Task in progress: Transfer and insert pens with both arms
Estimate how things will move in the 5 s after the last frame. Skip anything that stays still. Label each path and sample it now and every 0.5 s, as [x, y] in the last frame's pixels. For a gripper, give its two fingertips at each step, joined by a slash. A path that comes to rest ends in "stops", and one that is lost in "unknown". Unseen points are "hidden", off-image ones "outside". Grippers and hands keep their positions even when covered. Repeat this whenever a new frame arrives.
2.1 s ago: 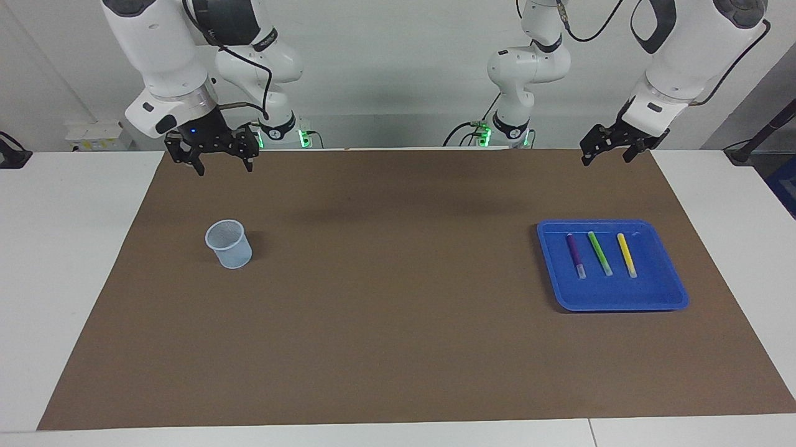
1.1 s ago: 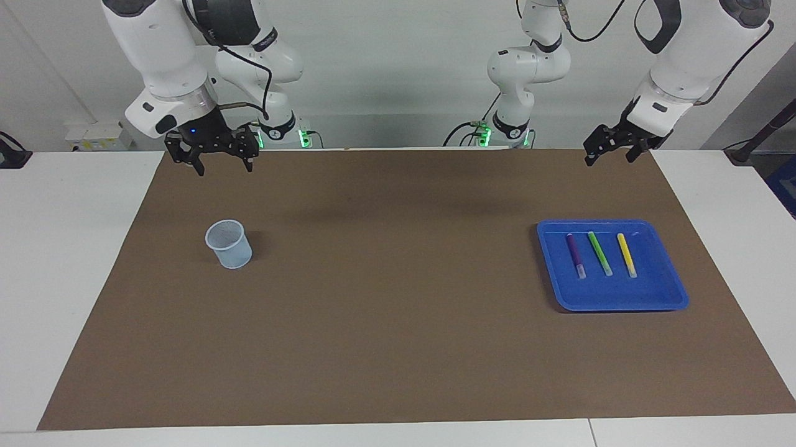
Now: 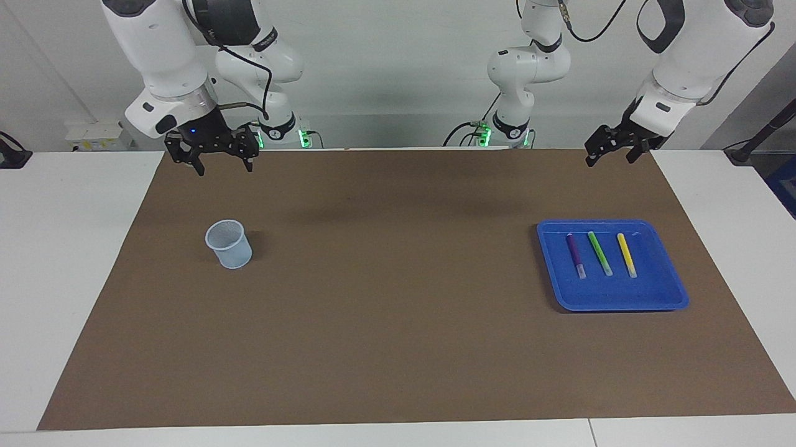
robot's left gripper: [591, 163]/[628, 159] [597, 173]/[634, 168] [590, 188]/[624, 182] [583, 204]/[616, 198] [579, 226]/[612, 221] [577, 247]/[608, 242] [572, 262]/[602, 257] [567, 265]/[593, 260] [577, 265]/[585, 263] [578, 265]/[584, 264] [574, 260]/[579, 258]
robot's right gripper: [204, 173]/[249, 169] [204, 173]/[249, 169] [204, 173]/[249, 169] [204, 173]/[249, 169] [204, 173]/[249, 169] [204, 173]/[249, 169] [204, 173]/[249, 169] [204, 173]/[249, 169] [204, 172]/[248, 169] [193, 164]/[238, 161] [219, 162]/[262, 152]

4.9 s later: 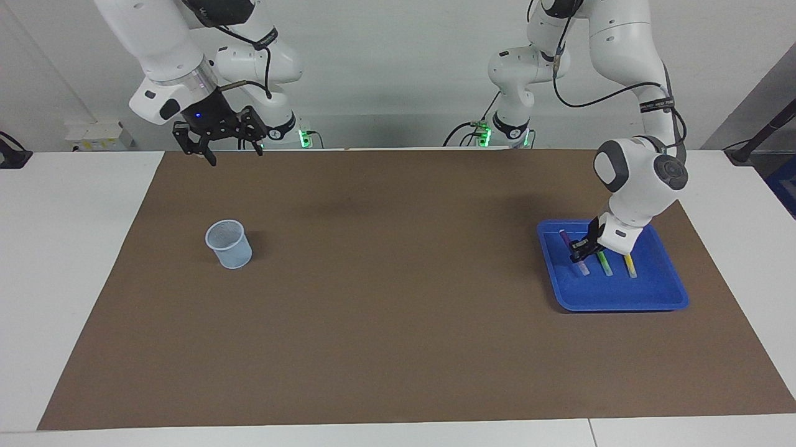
purple pen: [575, 252] [553, 241] [518, 225] [491, 204] [479, 184] [475, 176] stops
robot's left gripper: [574, 261]/[579, 260] [557, 251]/[561, 248] [520, 236]/[523, 233] [494, 215]/[495, 211] [483, 194]/[483, 190] [480, 186]/[479, 182] stops
robot's right gripper: [216, 163]/[259, 153] [241, 164]/[284, 151] [279, 176]/[320, 160] [330, 160]/[366, 150] [399, 135]/[433, 129] [427, 140]/[454, 136] [443, 157]/[471, 152] [439, 175]/[462, 170] [452, 171]/[473, 165] [456, 171]/[472, 168] [462, 171]/[468, 170]

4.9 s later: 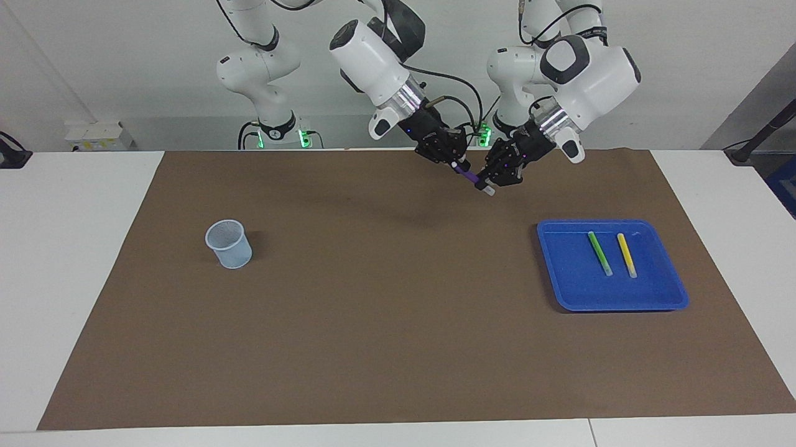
purple pen: [473, 178] [473, 178] [453, 184] [415, 188] [339, 197] [266, 203] [239, 218] [236, 223] [227, 220] [226, 238] [227, 245]
robot's left gripper: [478, 188]/[476, 184] [478, 190]/[476, 184] [481, 196]/[474, 179] [484, 195]/[479, 180] [515, 187]/[524, 180] [557, 187]/[575, 185] [583, 203]/[602, 202] [593, 225]/[613, 224] [595, 243]/[612, 242] [591, 252]/[610, 250] [591, 258]/[607, 256]
robot's right gripper: [462, 171]/[468, 170] [462, 172]/[467, 170] [459, 174]/[465, 172] [411, 188]/[417, 186] [336, 202]/[342, 199] [258, 203]/[264, 198] [227, 222]/[233, 218] [231, 226]/[237, 221] [222, 220]/[228, 216] [214, 224]/[230, 212] [207, 222]/[239, 199]

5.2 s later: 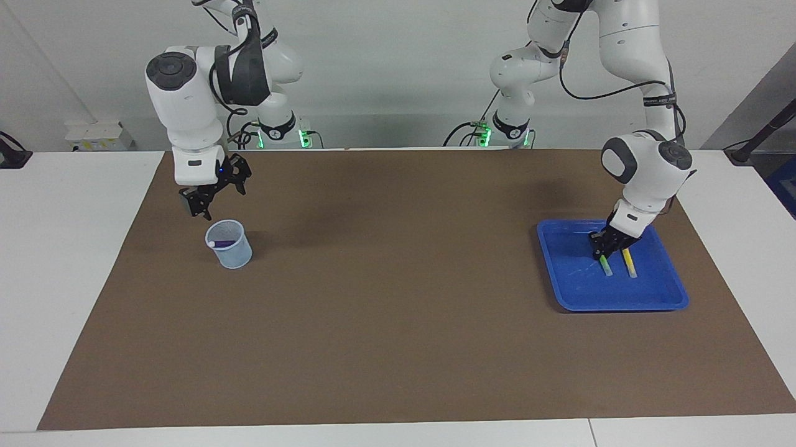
green pen: [599, 253] [599, 253] [595, 247] [568, 235] [540, 222] [515, 207] [490, 193] [482, 188] stops
robot's left gripper: [596, 258]/[606, 257] [598, 258]/[603, 257] [593, 252]/[598, 251] [569, 239]/[572, 237] [544, 229]/[545, 226] [518, 214]/[517, 210] [493, 200]/[491, 195] [484, 197]/[481, 192] [484, 191]/[481, 187] stops
robot's right gripper: [209, 218]/[240, 195] [213, 218]/[244, 194] [246, 215]/[278, 191] [293, 202]/[326, 181] [350, 181]/[382, 165] [399, 162]/[431, 146] [447, 162]/[478, 149] [454, 178]/[484, 166] [461, 188]/[487, 179] [468, 184]/[492, 175] [475, 184]/[489, 179]

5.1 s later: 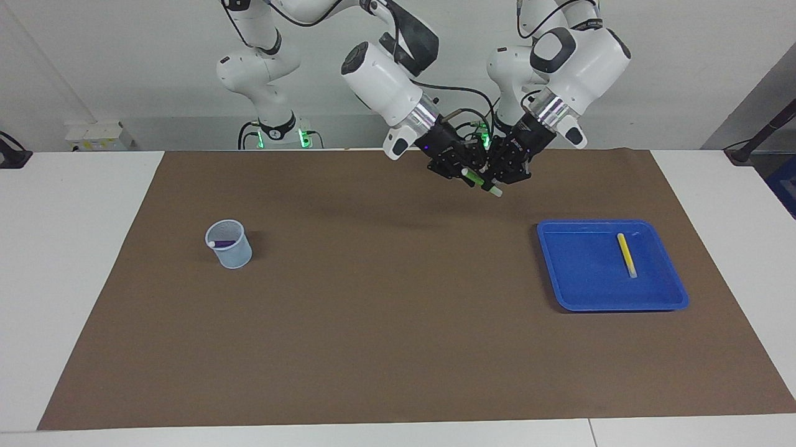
green pen: [481, 183] [484, 183] [476, 185] [419, 194] [342, 199] [262, 217] [234, 226] [233, 232] [233, 241] stops
robot's left gripper: [484, 189]/[481, 185] [487, 190]/[483, 185] [492, 194]/[481, 178] [497, 193]/[490, 179] [535, 184]/[542, 176] [579, 180]/[593, 177] [607, 201]/[623, 199] [616, 229]/[633, 228] [626, 251]/[646, 250] [626, 261]/[642, 261] [626, 266]/[638, 265]
robot's right gripper: [475, 184]/[488, 180] [478, 185]/[484, 182] [475, 185]/[482, 182] [418, 204]/[425, 201] [337, 209]/[343, 205] [262, 228]/[267, 223] [233, 231]/[238, 226] [233, 235]/[238, 230] [225, 241]/[246, 221] [255, 235]/[285, 211] [318, 215]/[352, 198]

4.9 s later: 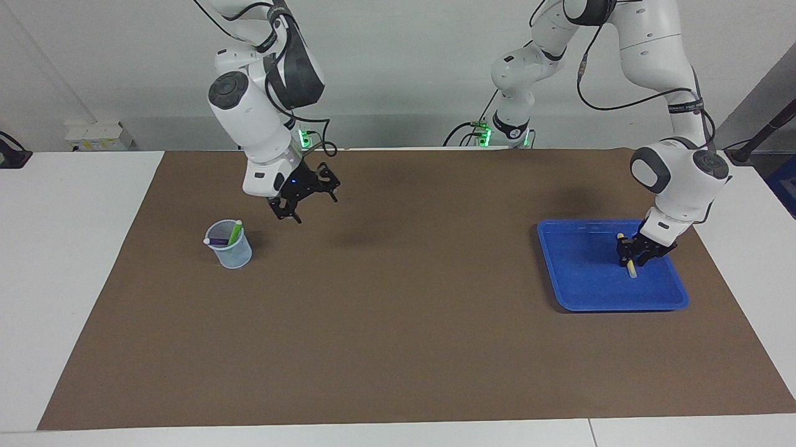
yellow pen: [627, 256] [618, 252] [603, 246] [577, 238] [549, 230] [518, 217] [505, 203] [500, 196] stops
robot's left gripper: [624, 265]/[641, 264] [629, 266]/[634, 266] [614, 260]/[620, 259] [584, 250]/[587, 247] [556, 241]/[556, 237] [527, 228]/[526, 223] [513, 210]/[511, 205] [508, 204]/[505, 199] stops
robot's right gripper: [299, 222]/[332, 202] [356, 205]/[389, 192] [394, 204]/[425, 196] [419, 199]/[449, 192] [419, 199]/[449, 192] [459, 180]/[491, 167] [474, 198]/[503, 187] [484, 199]/[507, 190] [487, 197]/[510, 189] [495, 198]/[501, 196] [495, 198]/[501, 196]

